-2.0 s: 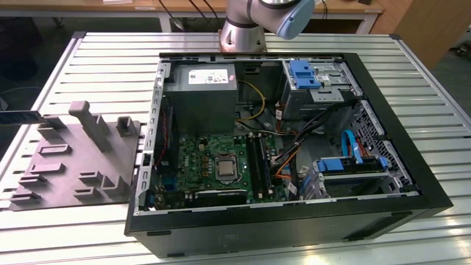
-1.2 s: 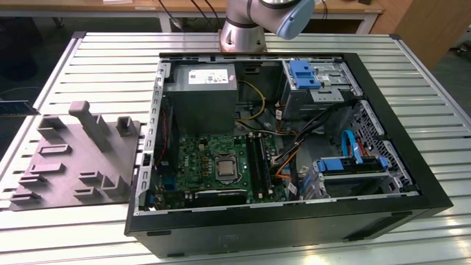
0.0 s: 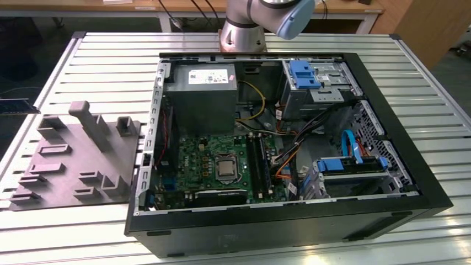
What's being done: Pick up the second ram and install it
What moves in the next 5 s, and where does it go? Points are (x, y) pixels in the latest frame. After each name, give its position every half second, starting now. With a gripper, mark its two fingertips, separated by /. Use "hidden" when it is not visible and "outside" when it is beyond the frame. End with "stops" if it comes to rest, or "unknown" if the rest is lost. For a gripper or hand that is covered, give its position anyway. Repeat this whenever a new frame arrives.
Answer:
blue RAM stick: (0, 107) (0, 107) (2, 107) (14, 107) (26, 107) (36, 106) (47, 106) (57, 105) (67, 105) (78, 105) (88, 104)
gripper: outside outside outside (5, 109)/(5, 110) (18, 109)/(17, 110) (30, 109)/(29, 109) (41, 108)/(40, 109) (51, 108)/(50, 109) (60, 108)/(60, 108) (71, 107)/(70, 108) (81, 107)/(81, 108)

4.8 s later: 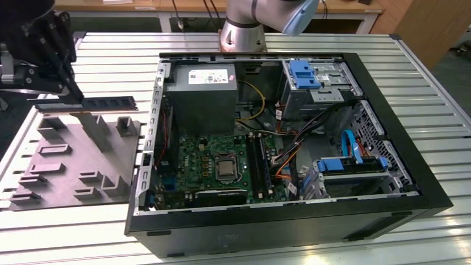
blue RAM stick: (84, 105) (95, 104) (106, 104) (116, 104) (126, 103) (136, 103) (148, 103) (160, 102) (173, 102) (185, 101) (197, 101)
gripper: (77, 107)/(77, 108) (88, 107)/(87, 107) (99, 106)/(99, 107) (109, 106)/(108, 107) (119, 106)/(119, 106) (129, 105)/(129, 106) (141, 105)/(140, 106) (154, 104)/(154, 105) (167, 104)/(167, 105) (180, 104)/(180, 104) (193, 103)/(193, 104)

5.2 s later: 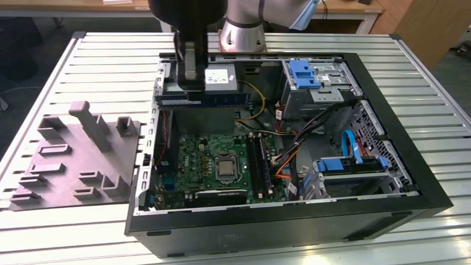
blue RAM stick: (202, 101) (213, 101) (220, 100) (225, 101) (227, 103) (228, 105) (230, 107) (233, 109) (233, 111) stops
gripper: (197, 103)/(197, 104) (207, 103)/(207, 103) (217, 102)/(217, 103) (220, 102)/(220, 103) (220, 104)/(220, 104) (222, 107)/(222, 107) (225, 108)/(225, 109) (228, 112)/(228, 112) (229, 113)/(229, 114) stops

